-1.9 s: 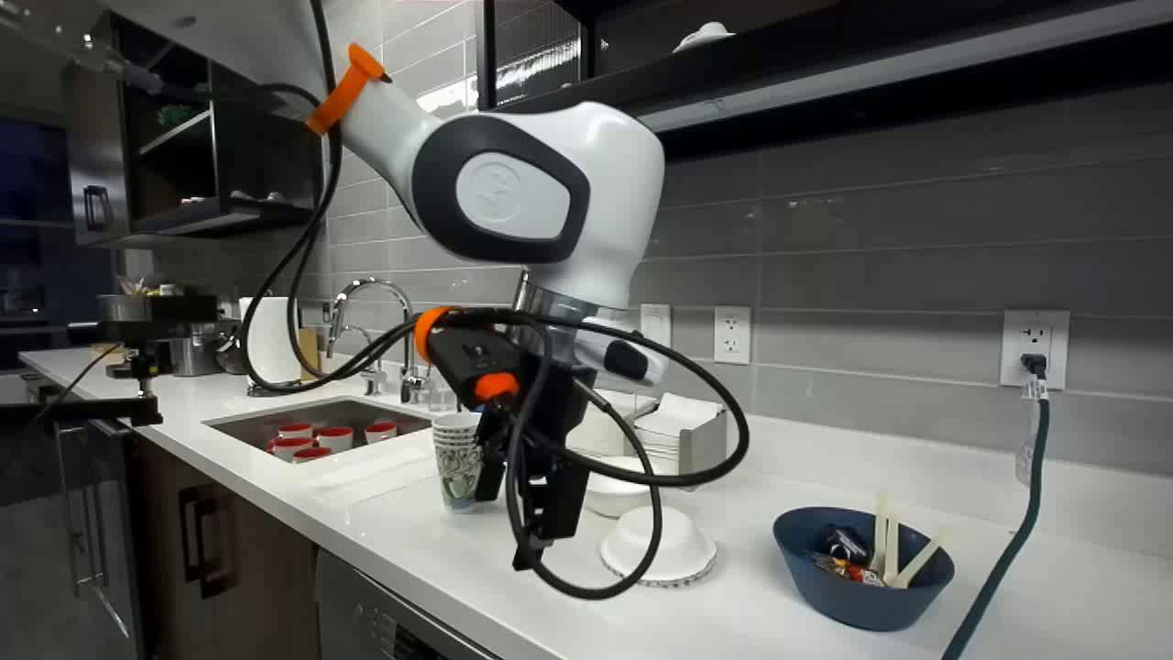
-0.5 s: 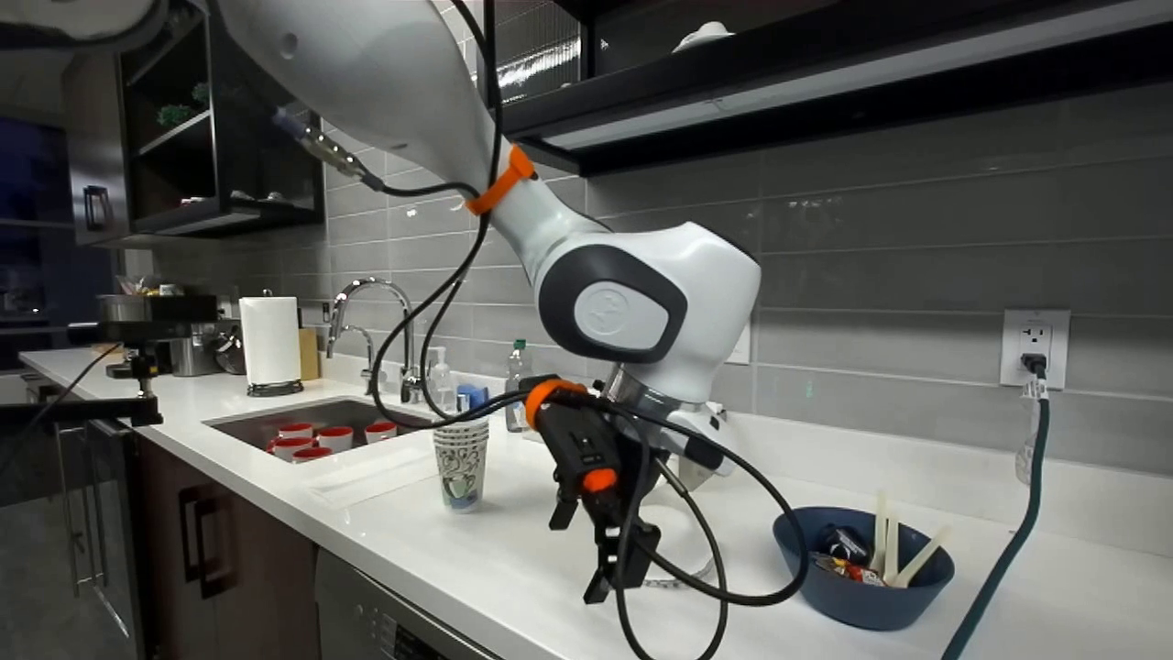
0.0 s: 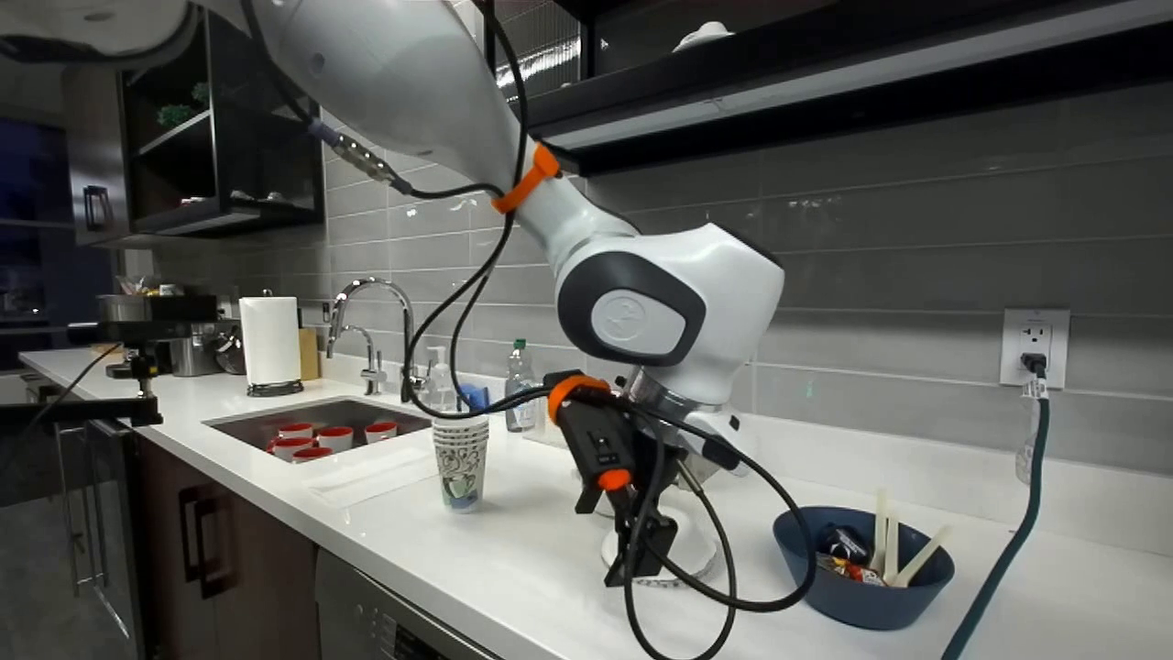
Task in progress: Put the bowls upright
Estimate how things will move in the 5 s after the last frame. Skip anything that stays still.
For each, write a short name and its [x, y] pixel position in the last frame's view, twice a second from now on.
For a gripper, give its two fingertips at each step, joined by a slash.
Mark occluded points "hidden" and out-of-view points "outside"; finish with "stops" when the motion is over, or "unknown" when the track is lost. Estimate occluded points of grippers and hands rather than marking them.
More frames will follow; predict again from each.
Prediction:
white paper bowl with blue pattern: [658, 546] [658, 546] [658, 546] [658, 546] [658, 546] [656, 546] [652, 545] [656, 524] [664, 495] [640, 444] [625, 406]
gripper: [611, 586]/[584, 519] [662, 560]/[642, 512] [675, 579]/[670, 560] [681, 579]/[679, 569] [679, 575]/[677, 566] [672, 587]/[668, 577] [669, 588]/[665, 580] [666, 579]/[665, 579] [686, 526]/[686, 525] [678, 434]/[678, 433] [658, 395]/[658, 395]

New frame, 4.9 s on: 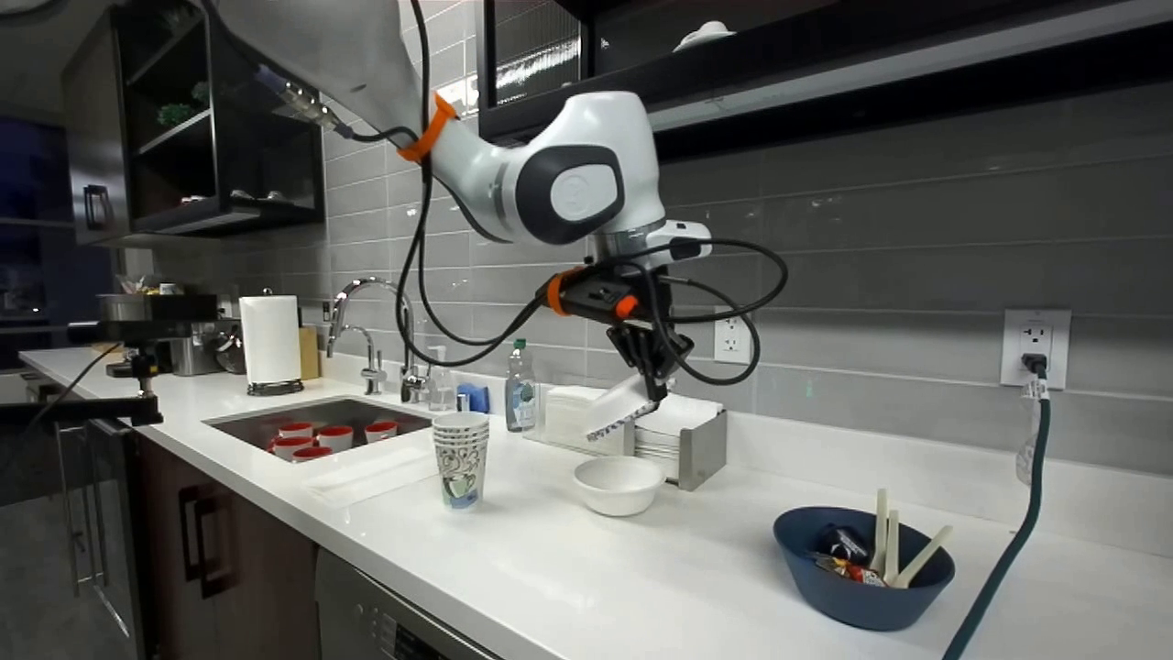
white paper bowl with blue pattern: [623, 407] [634, 399] [632, 391] [619, 381] [636, 356] [640, 318] [625, 352] [638, 387] [641, 408] [645, 429] [634, 447]
gripper: [660, 399]/[659, 399] [668, 383]/[667, 383] [662, 366]/[661, 366] [643, 347]/[642, 347] [656, 315]/[656, 316] [649, 263]/[649, 263] [630, 307]/[630, 308] [638, 347]/[638, 348] [647, 375]/[647, 375] [641, 378]/[641, 379] [613, 407]/[601, 428]

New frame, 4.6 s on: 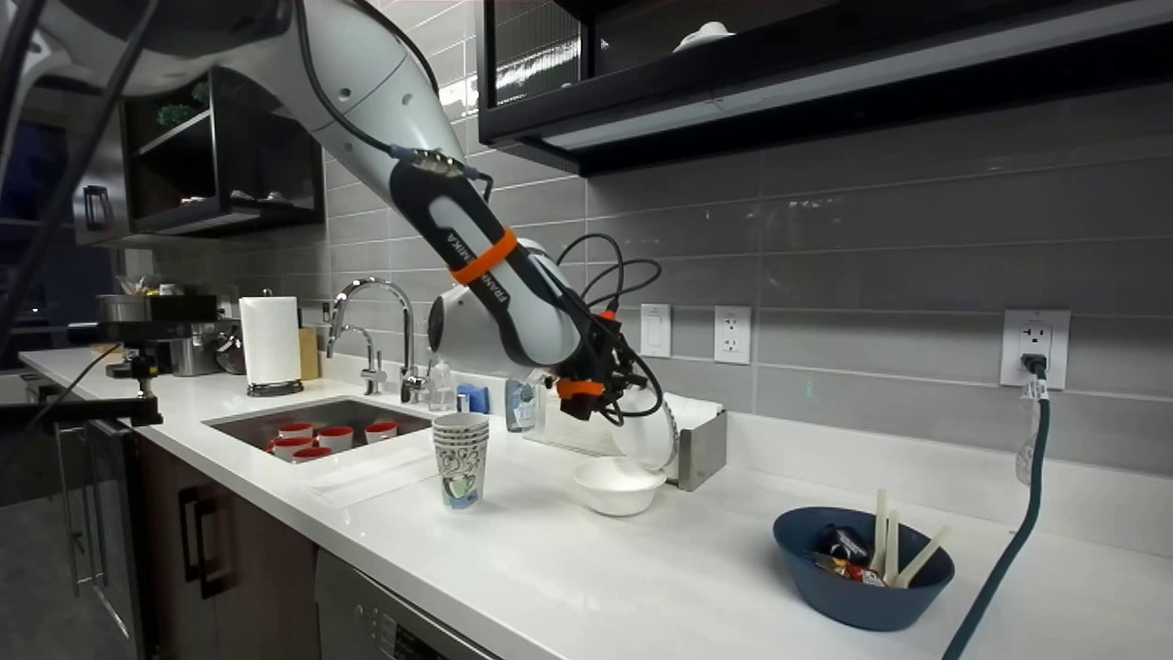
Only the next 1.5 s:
white paper bowl with blue pattern: [645, 433] [631, 451] [616, 469] [610, 477]
gripper: [640, 382]/[639, 383] [608, 407]/[592, 432] [595, 338]/[557, 377] [591, 300]/[541, 335]

